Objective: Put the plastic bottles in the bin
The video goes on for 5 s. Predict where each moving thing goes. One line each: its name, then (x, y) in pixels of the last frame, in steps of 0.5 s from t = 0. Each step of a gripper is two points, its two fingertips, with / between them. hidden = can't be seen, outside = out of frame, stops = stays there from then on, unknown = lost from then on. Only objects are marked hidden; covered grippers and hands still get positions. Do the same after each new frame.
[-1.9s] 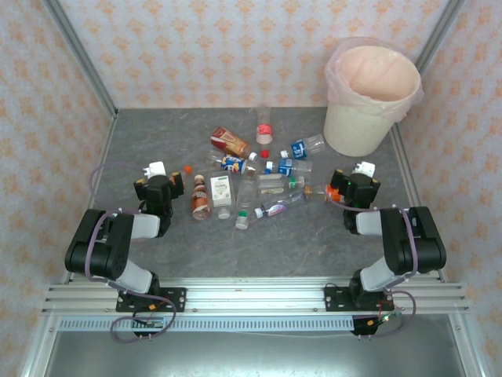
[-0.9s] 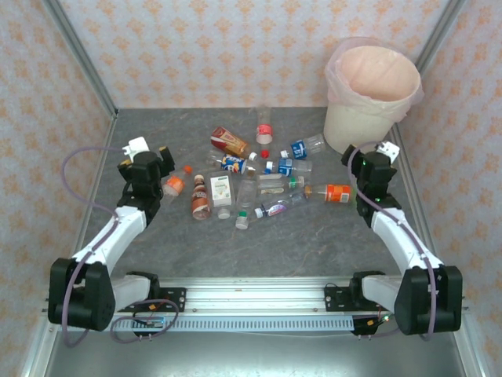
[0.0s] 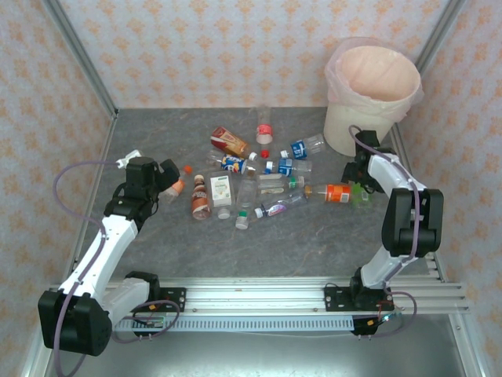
green bottle: (359, 191) (364, 190) (373, 169) (378, 99) (380, 55) hidden hidden hidden hidden hidden hidden
robot's left gripper: (143, 182)/(168, 167) (146, 183)/(170, 168) (148, 184)/(172, 168) (149, 186)/(172, 168) (147, 192)/(169, 173) (145, 195)/(167, 176) (146, 199)/(167, 179) (145, 188)/(172, 176) (154, 185)/(182, 186) (162, 190)/(184, 193) (164, 189)/(178, 192)
robot's right gripper: (353, 181)/(377, 187) (354, 189)/(368, 192) (374, 162)/(388, 168) (369, 76)/(381, 83) (369, 47)/(381, 53) (344, 61)/(361, 69) (360, 62)/(386, 75) (360, 111)/(384, 125) (357, 129)/(383, 140) (360, 131)/(388, 143) (361, 131)/(389, 143)

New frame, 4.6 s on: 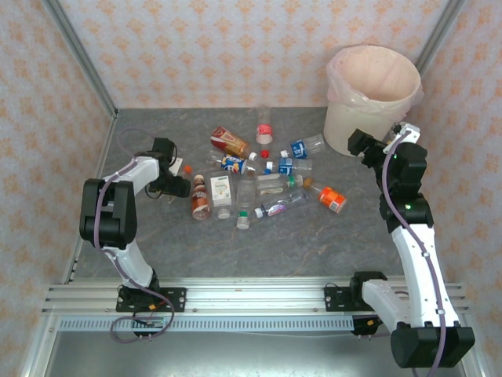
small bottle with orange cap: (174, 185) (174, 184) (188, 156) (249, 155) (301, 166) (309, 168) (322, 154) (337, 137) (365, 72) hidden (372, 80)
robot's left gripper: (163, 190)/(183, 193) (164, 189)/(178, 192) (165, 169)/(180, 171) (241, 161)/(253, 164) (302, 174)/(310, 181) (304, 175)/(313, 182) (298, 170)/(316, 184) (247, 165)/(274, 173) (188, 170)/(219, 164) (173, 180)/(202, 170) (163, 187)/(191, 174)
robot's right gripper: (360, 131)/(388, 143) (361, 132)/(389, 144) (355, 136)/(379, 149) (335, 132)/(348, 148) (307, 145)/(318, 154) (306, 155)/(313, 160) (313, 150)/(321, 156) (337, 121)/(348, 128) (364, 54)/(378, 61) (378, 39)/(391, 47) (368, 64)/(385, 74)

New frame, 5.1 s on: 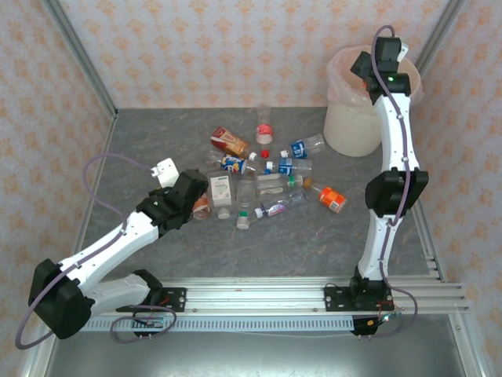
brown coffee bottle: (200, 199) (200, 199) (200, 199) (200, 198) (198, 197) (205, 183) (235, 163) (266, 161) (276, 164) (287, 166) (300, 168)
robot's left gripper: (163, 188)/(191, 175) (171, 196)/(199, 185) (181, 206)/(206, 199) (186, 208)/(205, 203) (191, 207)/(205, 205) (184, 194)/(198, 192) (230, 176)/(243, 177) (266, 175)/(276, 179) (275, 179)/(283, 184) (270, 176)/(286, 185) (233, 169)/(259, 174)
robot's right gripper: (364, 64)/(387, 78) (372, 62)/(400, 79) (349, 108)/(371, 122) (327, 126)/(349, 133) (329, 125)/(352, 133) (328, 142)/(350, 152) (300, 150)/(316, 161) (274, 149)/(285, 154) (276, 146)/(280, 147) (277, 146)/(282, 147) (299, 144)/(307, 147)

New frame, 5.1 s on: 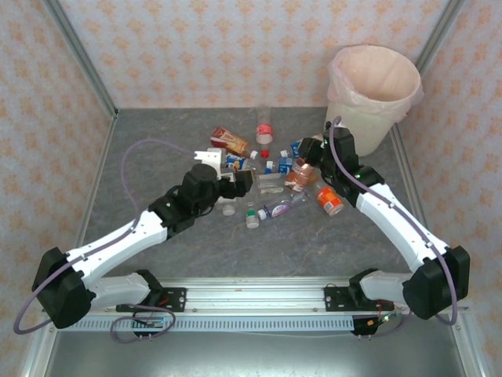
brown coffee bottle: (302, 169) hidden hidden hidden hidden hidden hidden hidden hidden (383, 100) (383, 100)
robot's left gripper: (220, 169)/(248, 171) (167, 189)/(196, 178) (165, 191)/(193, 180) (168, 192)/(197, 182) (173, 194)/(201, 185) (174, 194)/(203, 185) (190, 189)/(218, 182) (203, 190)/(231, 185) (211, 192)/(238, 189) (209, 193)/(236, 192) (211, 196)/(235, 197)
robot's right gripper: (305, 144)/(314, 147) (328, 100)/(339, 102) (378, 44)/(389, 50) (379, 46)/(389, 50) (386, 57)/(398, 62) (377, 60)/(405, 71) (382, 59)/(413, 74) (361, 97)/(388, 114) (347, 110)/(369, 126) (343, 113)/(365, 129) (340, 117)/(364, 132)

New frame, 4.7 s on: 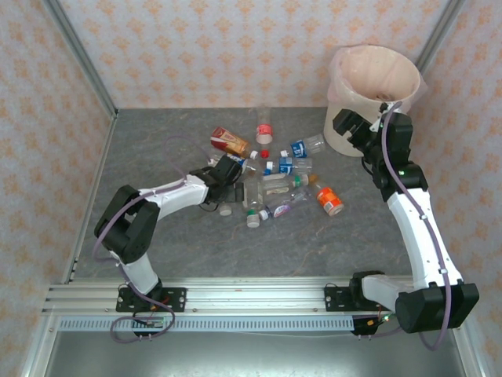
square clear bottle with white label: (225, 190) (224, 189) (219, 182) (220, 164) (254, 169) (266, 162) (278, 155) (338, 103) (382, 66) hidden hidden
robot's left gripper: (210, 194)/(236, 193) (211, 196)/(234, 196) (204, 187)/(228, 188) (208, 172)/(233, 176) (241, 172)/(262, 187) (255, 167)/(274, 185) (252, 162)/(276, 182) (219, 175)/(247, 185) (214, 178)/(243, 186) (207, 177)/(236, 180) (209, 182)/(238, 183)
robot's right gripper: (341, 115)/(364, 131) (339, 118)/(363, 132) (332, 127)/(356, 141) (305, 139)/(326, 151) (271, 146)/(290, 151) (267, 154)/(281, 157) (275, 146)/(288, 147) (336, 91)/(355, 94) (398, 52)/(416, 61) (403, 58)/(419, 65) (392, 63)/(421, 74)

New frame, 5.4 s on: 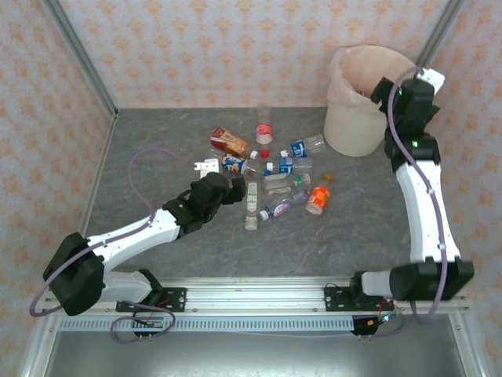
orange-label bottle with gold cap: (320, 195) (320, 195) (320, 195) (325, 194) (333, 188) (341, 168) (362, 120) (387, 74) hidden hidden hidden
robot's left gripper: (210, 182)/(238, 179) (208, 184)/(236, 179) (207, 188)/(234, 183) (210, 188)/(237, 184) (212, 187)/(238, 183) (209, 185)/(236, 179) (203, 189)/(230, 182) (208, 190)/(234, 184) (218, 193)/(244, 188) (220, 192)/(246, 189) (229, 197)/(256, 197)
robot's right gripper: (390, 84)/(421, 101) (353, 142)/(378, 160) (324, 183)/(343, 198) (317, 193)/(334, 204) (322, 197)/(335, 205) (333, 169)/(346, 176) (342, 128)/(356, 135) (371, 74)/(387, 83) (379, 57)/(394, 68) (377, 57)/(396, 73) (376, 68)/(400, 88)

